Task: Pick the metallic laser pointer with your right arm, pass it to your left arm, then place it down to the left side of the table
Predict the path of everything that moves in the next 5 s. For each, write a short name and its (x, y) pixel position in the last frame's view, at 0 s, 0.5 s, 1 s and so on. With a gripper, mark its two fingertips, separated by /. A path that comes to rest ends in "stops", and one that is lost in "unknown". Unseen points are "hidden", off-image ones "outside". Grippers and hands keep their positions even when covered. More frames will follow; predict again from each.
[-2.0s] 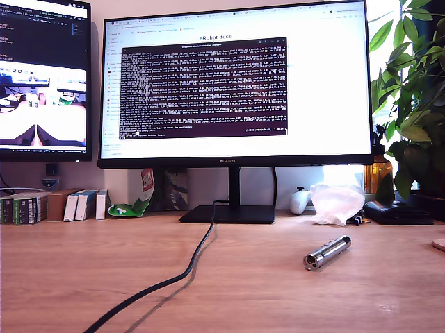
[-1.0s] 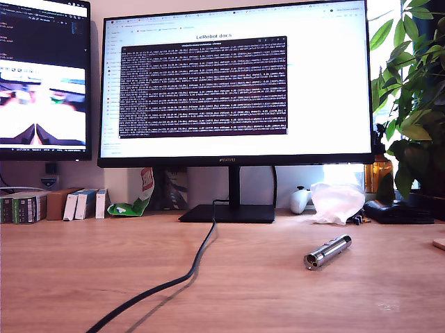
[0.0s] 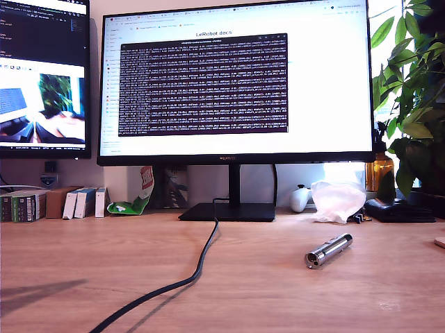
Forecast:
metallic laser pointer: (328, 251) (328, 251) (328, 251) (328, 251) (328, 251) (328, 250) (324, 247) (291, 225) (222, 174) (200, 168) (178, 166)
left gripper: outside (22, 67)/(23, 62) (23, 60)/(25, 55) (25, 53)/(27, 47) (24, 55)/(26, 49) (23, 58)/(25, 52) (23, 58)/(25, 53) (29, 70)/(31, 65) (57, 130)/(60, 124) (117, 111)/(123, 105) (129, 133)/(135, 123)
right gripper: outside (360, 63)/(364, 67) (345, 122)/(357, 129) (330, 181)/(350, 191) (325, 213)/(350, 225) (326, 234)/(349, 245) (327, 242)/(339, 251) (299, 225)/(304, 232) (232, 179)/(234, 184) (211, 173)/(212, 178) (190, 172)/(190, 178)

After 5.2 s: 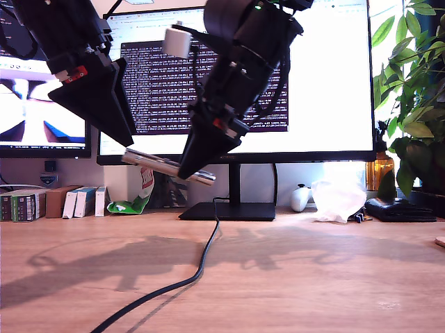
metallic laser pointer: (169, 166) (160, 158) (156, 146) (155, 135) (157, 126) (172, 128) (184, 132) (159, 126) (156, 115) (152, 110) (146, 111)
left gripper: (129, 146)/(135, 134) (127, 146)/(133, 134) (127, 142)/(133, 132) (124, 142)/(130, 130) (124, 142)/(131, 128) (137, 132)/(142, 117) (142, 97)/(146, 82) (137, 104)/(142, 90) (134, 121)/(139, 107) (130, 131)/(134, 119) (123, 131)/(127, 122)
right gripper: (181, 173)/(181, 178) (173, 163)/(173, 168) (171, 151)/(171, 155) (170, 137)/(170, 142) (172, 127)/(173, 131) (187, 129)/(188, 133) (197, 133)/(197, 137) (173, 127)/(173, 132) (169, 117)/(171, 122) (168, 111)/(169, 116) (169, 109)/(168, 116)

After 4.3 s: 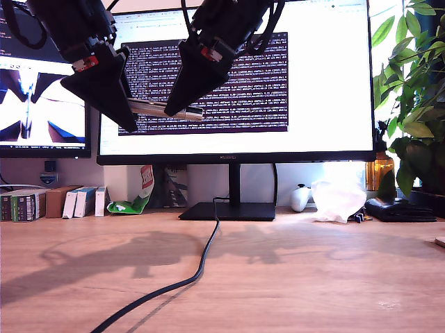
metallic laser pointer: (154, 109) (148, 111) (142, 112) (134, 114) (114, 116) (99, 117) (103, 113) (85, 118) (65, 172) (47, 236) (31, 252)
left gripper: (132, 131)/(137, 117) (126, 131)/(130, 120) (119, 132)/(123, 124) (110, 132)/(113, 127) (92, 134)/(96, 129) (79, 135)/(83, 131) (87, 132)/(90, 128) (72, 138)/(75, 133) (43, 190)/(48, 185) (12, 253)/(19, 248) (0, 259)/(3, 253)
right gripper: (168, 112)/(169, 116) (168, 110)/(168, 116) (169, 108)/(168, 116) (181, 106)/(179, 114) (237, 99)/(238, 106) (295, 90)/(298, 95) (363, 71)/(367, 74) outside outside outside outside

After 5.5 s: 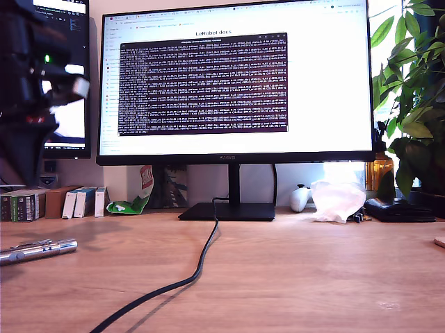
left gripper: (30, 187)/(35, 182) (43, 143)/(46, 138) outside outside outside outside outside outside outside outside outside

